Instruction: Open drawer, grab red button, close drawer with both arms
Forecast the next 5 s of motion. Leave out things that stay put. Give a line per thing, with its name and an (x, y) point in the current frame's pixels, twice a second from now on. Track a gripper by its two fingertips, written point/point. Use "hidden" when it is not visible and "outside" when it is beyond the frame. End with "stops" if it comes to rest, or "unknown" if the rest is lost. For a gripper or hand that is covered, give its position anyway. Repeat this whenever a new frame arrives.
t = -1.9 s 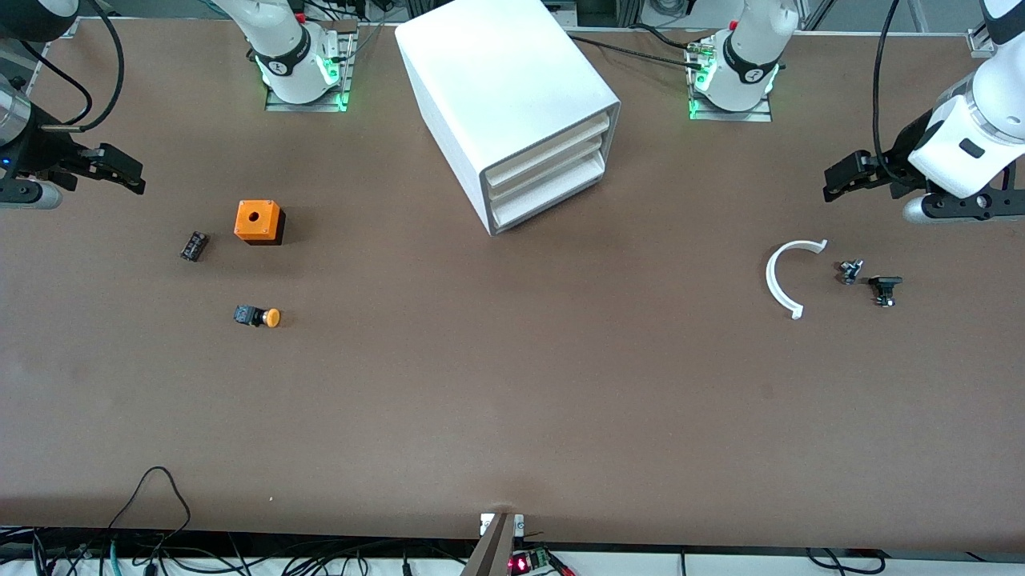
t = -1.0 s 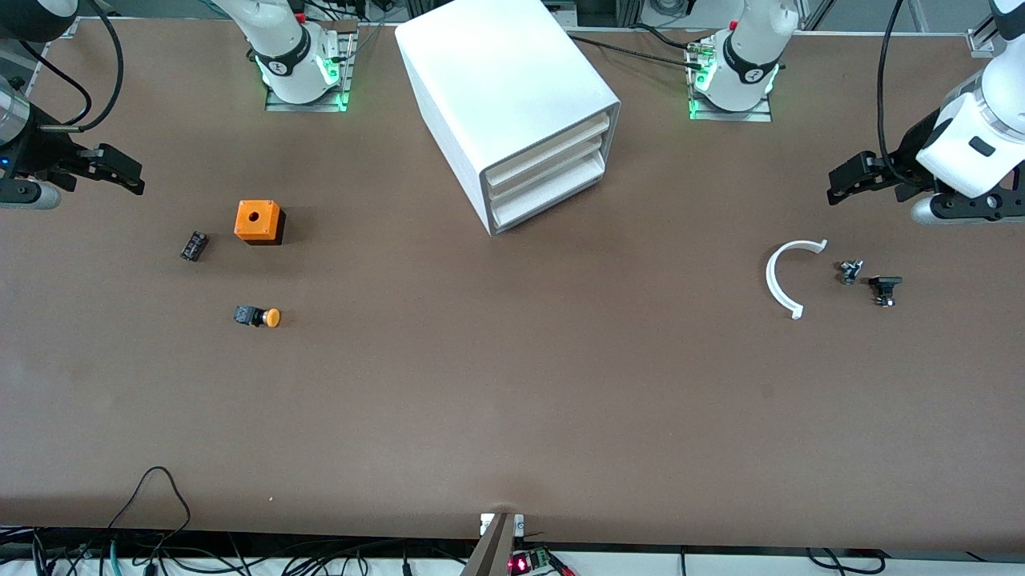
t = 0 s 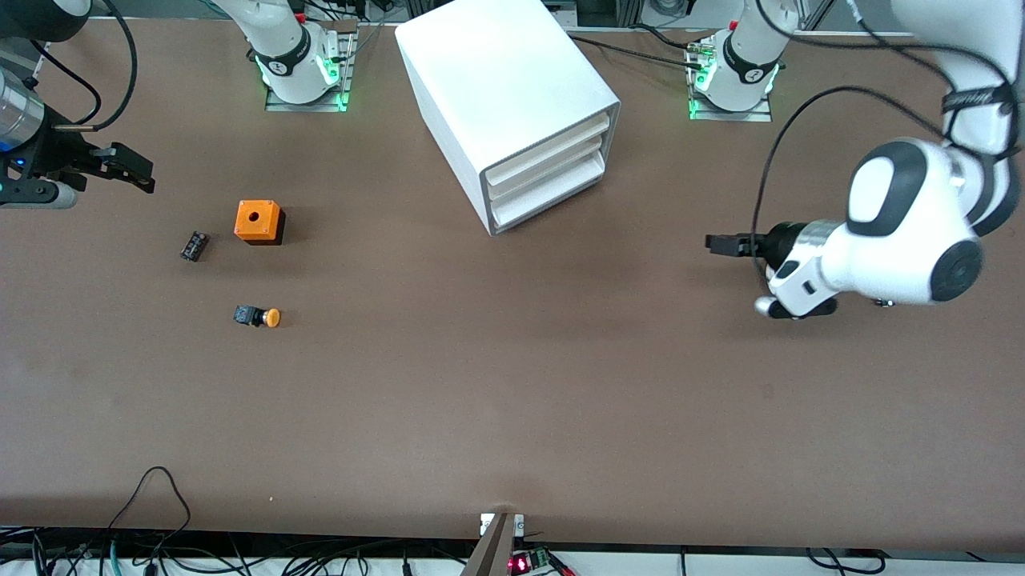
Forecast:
white drawer: (524, 141) (524, 141) (524, 141) (524, 141) (531, 149) (547, 167) (558, 183) (569, 198) stops
red push button with black body: hidden hidden hidden hidden hidden (545, 172) (556, 188) (566, 204) stops
robot's left gripper: (704, 240)/(746, 239) (620, 220)/(648, 225) (578, 171)/(605, 179) (570, 150)/(595, 160) (569, 151)/(578, 155) (612, 204)/(619, 207) (634, 231)/(649, 236) (699, 274)/(726, 280) (802, 244)/(847, 254) (834, 204)/(896, 195) (837, 206)/(899, 196)
robot's right gripper: (86, 185)/(149, 188) (91, 185)/(153, 187) (101, 187)/(164, 187) (138, 181)/(200, 176) (149, 193)/(210, 186) (215, 224)/(274, 205) (311, 249)/(363, 221) (419, 242)/(455, 200) (544, 208)/(561, 163) (561, 215)/(568, 171) (558, 226)/(558, 184)

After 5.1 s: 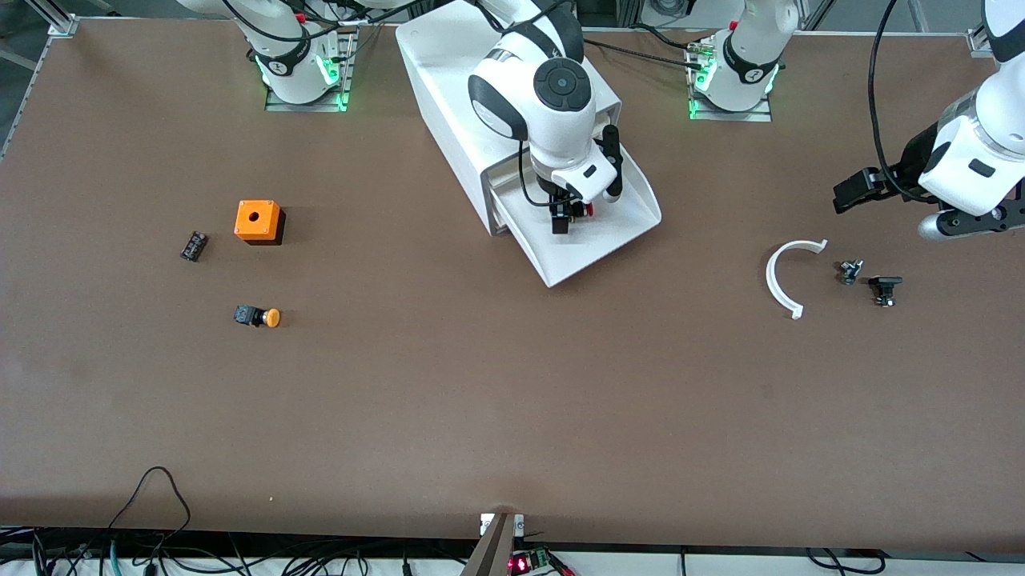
red push button with black body: (570, 210) (570, 210) (571, 210) (575, 210) (582, 210) (558, 243) (470, 304) (382, 323) (332, 316) (319, 312) (315, 310)
robot's left gripper: (838, 207)/(899, 197) (840, 209)/(900, 198) (844, 210)/(904, 198) (843, 210)/(904, 198) (843, 210)/(904, 198) (843, 210)/(904, 198) (843, 210)/(904, 198) (842, 212)/(902, 200) (818, 222)/(873, 210) (698, 287)/(740, 263) (649, 301)/(684, 280)
robot's right gripper: (557, 228)/(557, 185) (555, 232)/(553, 190) (561, 227)/(559, 199) (563, 221)/(561, 204) (570, 222)/(568, 204) (552, 251)/(558, 232) (447, 311)/(464, 293) (366, 313)/(387, 305) (319, 314)/(338, 305) (310, 311)/(328, 304) (297, 308)/(321, 300)

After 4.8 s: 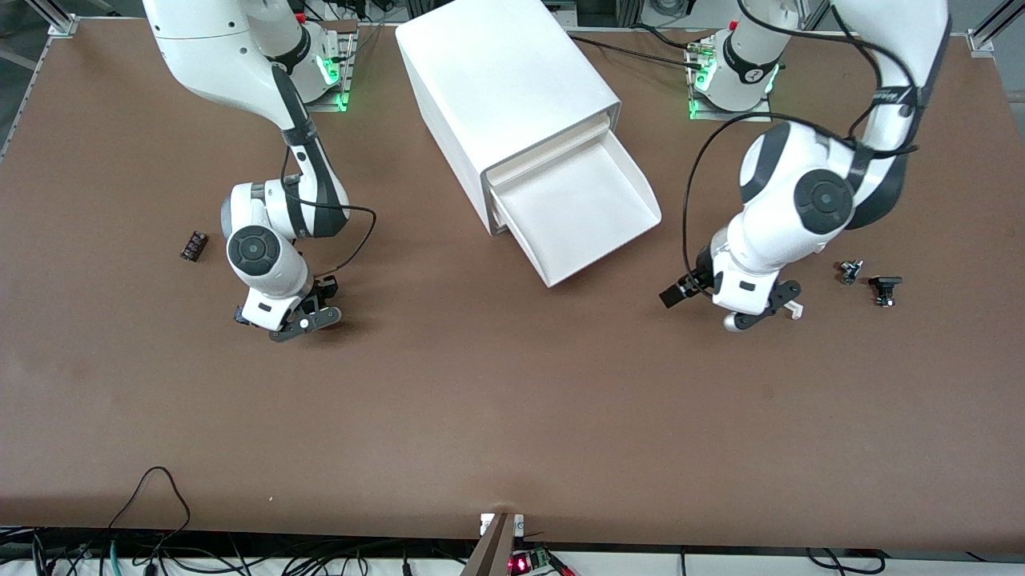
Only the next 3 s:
white drawer: (573, 203) (561, 188) (550, 174) (538, 160) (527, 145) stops
robot's left gripper: (665, 300)/(703, 277) (622, 282)/(657, 264) (573, 226)/(611, 215) (553, 194)/(592, 185) (578, 228)/(616, 215) (707, 283)/(749, 267) (811, 228)/(866, 211)
robot's right gripper: (300, 308)/(318, 302) (287, 315)/(326, 301) (256, 295)/(307, 289) (157, 294)/(219, 296) (46, 250)/(111, 258) (60, 219)/(125, 223) (72, 187)/(135, 190)

